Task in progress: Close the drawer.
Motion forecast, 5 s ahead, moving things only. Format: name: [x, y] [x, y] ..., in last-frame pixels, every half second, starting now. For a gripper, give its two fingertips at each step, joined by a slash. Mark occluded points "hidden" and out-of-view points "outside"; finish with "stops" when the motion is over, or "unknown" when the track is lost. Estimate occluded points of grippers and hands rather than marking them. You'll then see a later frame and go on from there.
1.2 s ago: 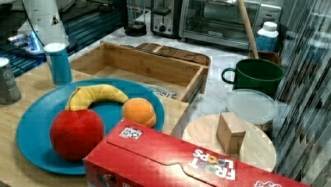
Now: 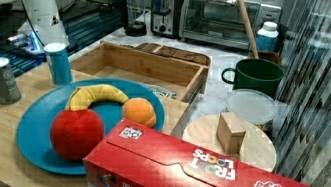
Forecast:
robot gripper: outside outside [182, 22]/[179, 21] [177, 34]/[175, 32] [171, 46]/[170, 44] [166, 57]/[165, 55] [160, 67]/[158, 65] [152, 77]/[150, 75] [145, 87]/[143, 84] [140, 90]/[137, 87] [136, 88]/[133, 86]

